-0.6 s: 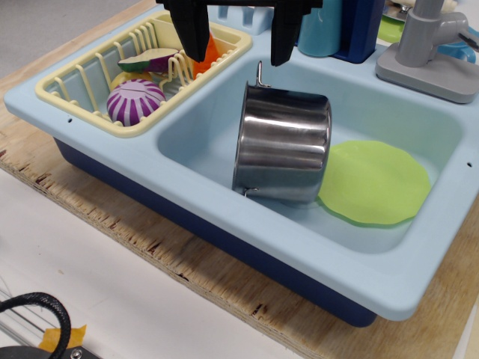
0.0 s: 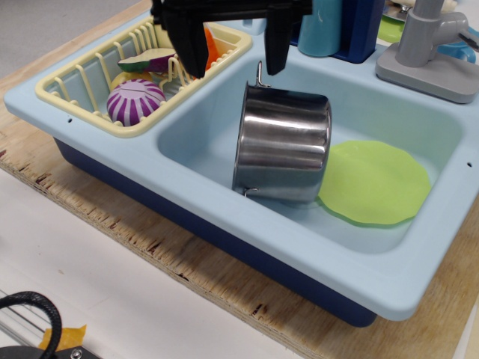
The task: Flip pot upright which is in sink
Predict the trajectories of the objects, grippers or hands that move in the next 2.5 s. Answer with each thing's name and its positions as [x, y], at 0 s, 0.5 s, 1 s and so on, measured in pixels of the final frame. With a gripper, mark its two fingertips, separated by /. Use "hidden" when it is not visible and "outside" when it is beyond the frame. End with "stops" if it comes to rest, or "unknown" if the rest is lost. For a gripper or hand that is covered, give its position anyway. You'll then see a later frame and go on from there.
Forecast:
steel pot: [281, 143] [281, 143] [281, 143] [283, 144] [276, 139] [255, 122]
black robot gripper: [198, 77]/[273, 74] [197, 106]/[264, 82] [212, 134]/[267, 102] [249, 142]/[290, 115] [286, 130]/[303, 127] [282, 124]/[305, 132]

